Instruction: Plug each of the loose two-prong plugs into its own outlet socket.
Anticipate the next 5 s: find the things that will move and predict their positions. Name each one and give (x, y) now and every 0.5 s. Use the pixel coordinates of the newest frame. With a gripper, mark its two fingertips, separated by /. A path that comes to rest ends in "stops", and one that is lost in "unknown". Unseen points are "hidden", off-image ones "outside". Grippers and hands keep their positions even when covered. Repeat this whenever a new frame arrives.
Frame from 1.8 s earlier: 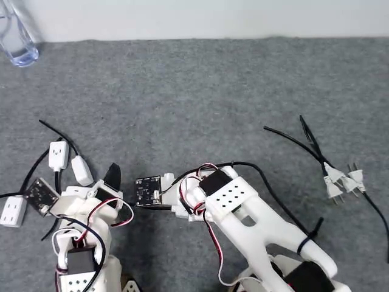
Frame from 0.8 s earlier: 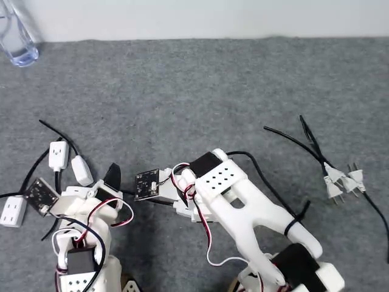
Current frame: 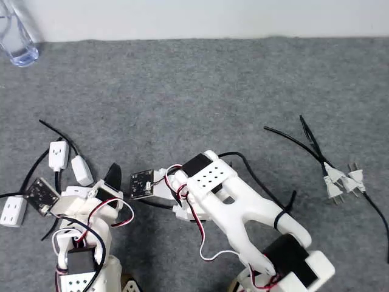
white outlet socket with black cord: (190, 212) (189, 212) (189, 212) (189, 211) (186, 200) (190, 157) (199, 116) hidden hidden (219, 107) hidden
right gripper: (193, 200)/(205, 201) (193, 200)/(205, 201) (192, 200)/(205, 201) (192, 199)/(204, 201) (189, 188)/(201, 189) (194, 146)/(207, 148) (209, 106)/(221, 109) (214, 104)/(226, 106) (218, 102)/(232, 105) (219, 99)/(235, 105) (212, 114)/(228, 121)

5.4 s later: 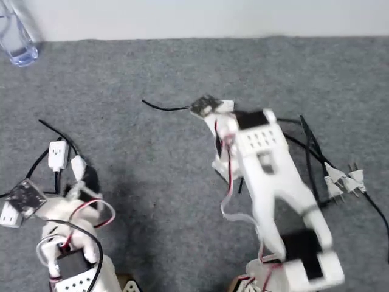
white outlet socket with black cord: (80, 196) (80, 196) (80, 196) (80, 196) (80, 196) (80, 194) (82, 192) (83, 189) (85, 183) hidden hidden
white outlet socket with black cord: (81, 170) (81, 170) (81, 170) (81, 170) (81, 170) (82, 168) (83, 162) hidden (82, 161) stops
left gripper: (69, 184)/(89, 165) (46, 195)/(63, 174) (10, 185)/(47, 184) (41, 177)/(65, 186) (64, 177)/(76, 198) (73, 180)/(79, 206) (84, 182)/(83, 204) (85, 180)/(84, 201) (95, 172)/(95, 191) (143, 160)/(144, 178) (181, 167)/(182, 184)
right gripper: (223, 135)/(237, 138) (244, 169)/(255, 171) (249, 175)/(259, 175) (244, 178)/(254, 179) (244, 179)/(253, 179) (244, 178)/(254, 178) (244, 177)/(254, 178) (244, 177)/(254, 178) (248, 176)/(258, 177) (266, 174)/(275, 175) (279, 172)/(288, 173)

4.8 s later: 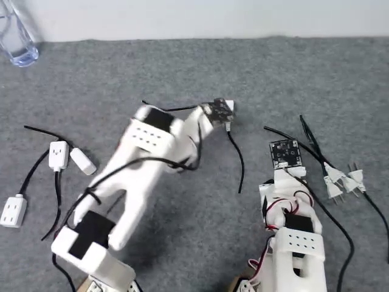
left gripper: (171, 153)/(173, 170) (194, 187)/(195, 206) (194, 189)/(196, 219) (194, 192)/(198, 234) (195, 192)/(198, 236) (196, 190)/(198, 232) (194, 190)/(197, 228) (192, 190)/(195, 224) (186, 184)/(189, 210) (184, 179)/(186, 200) (190, 187)/(192, 214)
right gripper: (277, 172)/(285, 173) (284, 171)/(292, 172) (283, 171)/(292, 172) (283, 171)/(291, 172) (283, 171)/(291, 172) (283, 171)/(292, 172) (287, 171)/(296, 172) (292, 171)/(300, 173) stops

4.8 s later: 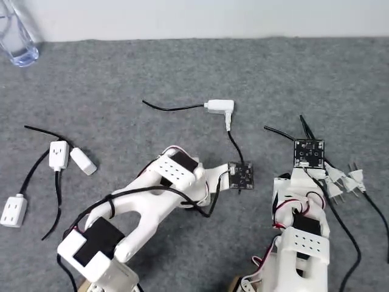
white two-prong plug with black cord: (332, 189) (332, 189) (332, 189) (332, 189) (332, 189) (332, 189) (332, 189) (332, 189) hidden (289, 170) (274, 187)
left gripper: (190, 187)/(191, 209) (189, 187)/(193, 221) (186, 162)/(198, 196) (168, 137)/(198, 156) (130, 171)/(161, 179) (128, 168)/(162, 177) (126, 164)/(162, 175) (126, 164)/(162, 175) (129, 165)/(165, 178) stops
right gripper: (294, 171)/(303, 173) (294, 171)/(303, 173) (294, 171)/(303, 173) (296, 169)/(305, 171) (305, 163)/(316, 166) (315, 172)/(329, 176) (325, 181)/(342, 186) (319, 192)/(337, 192) (302, 200)/(317, 198) (286, 162)/(298, 170) (271, 179)/(283, 187)

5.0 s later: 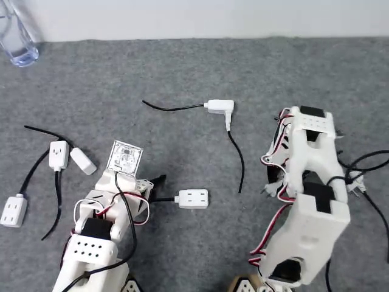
white two-prong plug with black cord: (274, 187) (267, 185) (267, 185) (267, 185) (267, 186) (268, 186) (268, 186) (269, 186) (265, 183) (248, 176) (239, 175)
left gripper: (129, 165)/(166, 176) (129, 165)/(166, 176) (134, 167)/(170, 179) (134, 167)/(170, 179) (116, 161)/(153, 167) (99, 155)/(136, 155) (90, 152)/(128, 148) (94, 152)/(132, 149) (100, 152)/(138, 151) (109, 153)/(147, 155) (124, 157)/(162, 162)
right gripper: (271, 179)/(283, 187) (257, 176)/(278, 184) (252, 156)/(275, 156) (280, 183)/(284, 164) (274, 182)/(284, 174) (268, 181)/(283, 184) (265, 180)/(281, 190) (264, 178)/(279, 189) (265, 176)/(273, 186) (256, 169)/(258, 182) (249, 169)/(250, 181)

